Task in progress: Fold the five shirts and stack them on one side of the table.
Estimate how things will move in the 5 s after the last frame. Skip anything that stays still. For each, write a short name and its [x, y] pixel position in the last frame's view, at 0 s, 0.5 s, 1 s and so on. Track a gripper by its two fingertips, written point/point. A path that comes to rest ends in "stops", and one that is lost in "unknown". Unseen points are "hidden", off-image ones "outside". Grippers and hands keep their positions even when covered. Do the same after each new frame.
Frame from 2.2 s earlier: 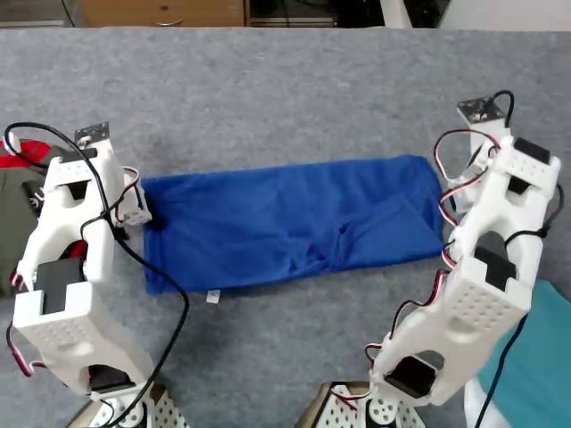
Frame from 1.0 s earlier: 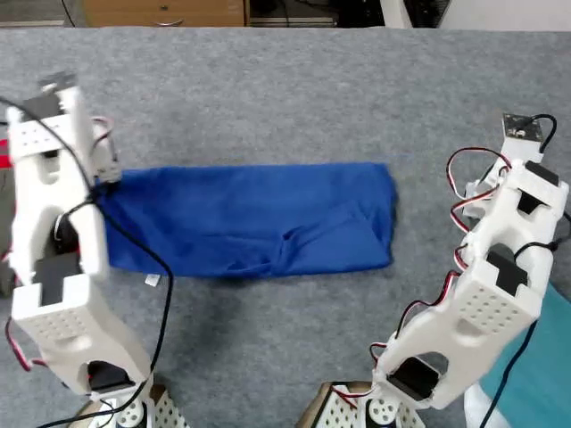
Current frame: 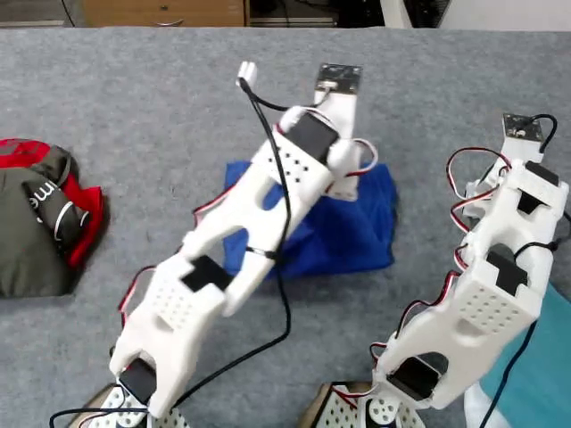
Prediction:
blue shirt: [309, 219] [320, 219] [319, 220] [319, 220] [319, 220] [321, 216] [323, 212] stops
left gripper: [328, 200]/[335, 201] [368, 213]/[379, 215] [349, 181]/[369, 176] [213, 153]/[235, 142] [161, 177]/[186, 171] [166, 194]/[191, 187] [174, 203]/[201, 193] [174, 203]/[201, 193] [174, 203]/[201, 193] [174, 203]/[201, 193] [218, 191]/[240, 185]
right gripper: [466, 218]/[483, 226] [466, 218]/[483, 226] [466, 218]/[483, 226] [448, 213]/[465, 216] [371, 205]/[390, 196] [360, 177]/[374, 169] [365, 149]/[376, 144] [356, 151]/[376, 145] [363, 196]/[382, 188] [370, 240]/[388, 232] [385, 244]/[398, 238]

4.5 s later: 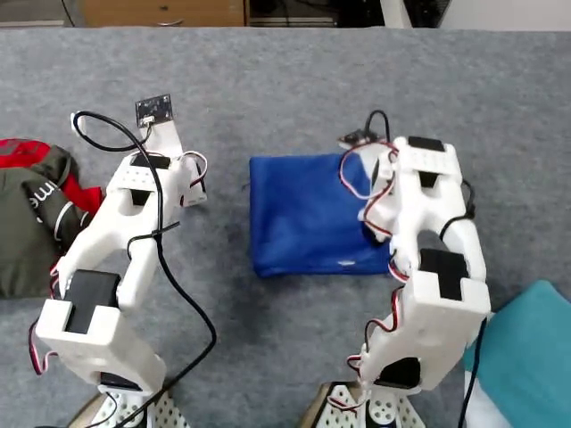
blue shirt: [324, 214] [325, 213] [327, 213] [328, 213] [328, 213] [328, 213] [328, 212] [327, 211] [348, 223] [456, 284] [505, 330]
left gripper: [174, 203]/[201, 193] [218, 191]/[240, 185] [252, 179]/[269, 175] [250, 168]/[259, 166] [245, 165]/[254, 164] [239, 162]/[249, 161] [237, 163]/[247, 162] [237, 164]/[247, 163] [237, 166]/[247, 165] [237, 167]/[246, 166] [235, 170]/[245, 169]
right gripper: [370, 240]/[388, 232] [385, 244]/[398, 238] [396, 247]/[407, 243] [393, 248]/[407, 243] [376, 256]/[393, 252] [360, 263]/[379, 262] [357, 261]/[375, 261] [364, 253]/[377, 253] [394, 258]/[403, 259] [515, 313]/[521, 320] outside

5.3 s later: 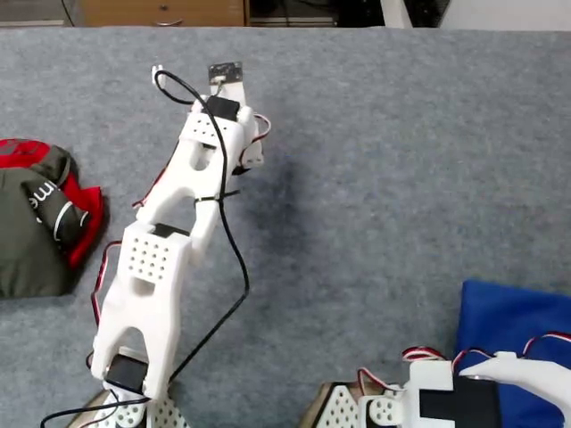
blue shirt: [526, 356] [522, 356] [517, 356] stops
dark olive shirt: [32, 228] [32, 228] [31, 228] [30, 228] [28, 228] [26, 228] [25, 221] [24, 210] [23, 199] [76, 199] [165, 208]
left gripper: [234, 173]/[244, 171] [146, 151]/[161, 145] [33, 171]/[55, 158] [0, 224]/[21, 208] [1, 223]/[17, 212] [2, 223]/[12, 215] [2, 215]/[11, 209] [2, 202]/[12, 197] [3, 190]/[12, 184] [68, 161]/[81, 158] [176, 122]/[194, 123]
right gripper: outside outside outside outside outside [368, 225]/[392, 226] [367, 225]/[391, 227] [367, 226]/[390, 228] [366, 227]/[389, 229] [362, 221]/[385, 224] [356, 212]/[380, 216]

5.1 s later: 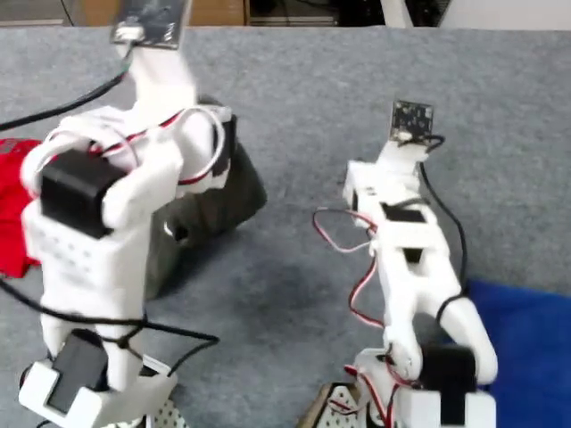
dark olive shirt: [183, 210] [189, 236] [190, 243] [190, 243] [189, 243] [217, 224] [293, 176] [302, 170] [304, 169] [317, 171] [350, 176]
left gripper: [198, 114]/[217, 116] [210, 108]/[257, 116] [64, 166]/[105, 151] outside outside outside [32, 254]/[62, 235] [160, 199]/[191, 189] [214, 206]/[234, 202] [202, 210]/[211, 207] [155, 210]/[165, 207]
right gripper: [355, 210]/[379, 215] [355, 205]/[378, 211] [354, 206]/[376, 210] [283, 204]/[304, 201] [229, 208]/[245, 200] [265, 201]/[275, 197] [361, 165]/[371, 164] [375, 164]/[385, 164] [377, 163]/[386, 163] [392, 165]/[402, 165] [432, 169]/[442, 170]

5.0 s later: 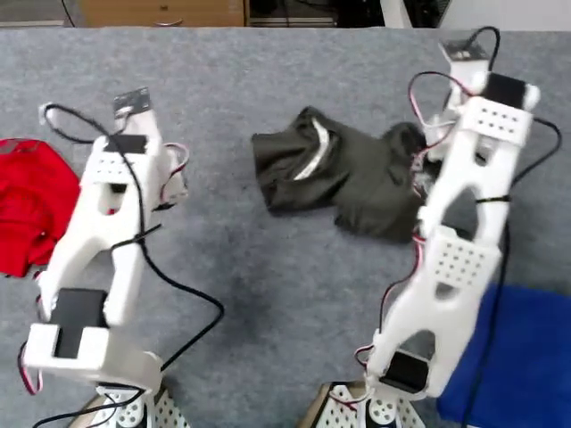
dark olive shirt: [350, 176] [357, 179] [357, 179] [322, 177] [263, 172] [237, 175] [270, 184] [302, 192] [312, 196] stops
left gripper: [155, 210]/[165, 207] [128, 230]/[137, 225] [125, 236]/[134, 231] [123, 237]/[132, 232] [120, 238]/[129, 233] [119, 239]/[130, 231] [119, 239]/[133, 229] [119, 239]/[133, 229] [120, 238]/[134, 229] stops
right gripper: [432, 169]/[442, 170] [386, 186]/[403, 182] [305, 195]/[326, 185] [260, 173]/[277, 163] [233, 124]/[246, 116] [252, 77]/[264, 70] [354, 105]/[365, 103] [418, 166]/[429, 165] [404, 177]/[419, 173] [360, 163]/[379, 154] [332, 158]/[350, 148]

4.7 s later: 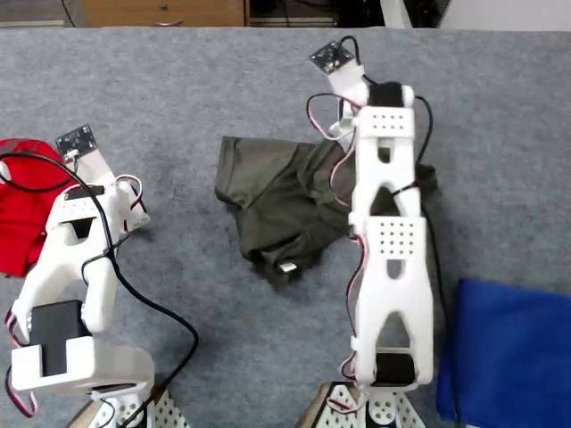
dark olive shirt: [312, 196] [312, 196] [312, 196] [314, 194] [312, 185] [335, 168] [339, 175] [335, 176] [332, 176] [327, 177] [327, 177]
left gripper: [123, 236]/[136, 227] [123, 236]/[136, 227] [123, 236]/[136, 227] [123, 236]/[136, 227] [123, 236]/[136, 227] [140, 240]/[154, 234] [256, 265]/[277, 269] [243, 249]/[260, 253] [230, 234]/[243, 237] [191, 169]/[211, 169] [248, 219]/[269, 226]
right gripper: [343, 158]/[363, 147] [326, 158]/[341, 149] [330, 157]/[339, 151] [347, 135]/[357, 129] [359, 87]/[369, 83] [443, 47]/[455, 47] [453, 125]/[463, 128] stops

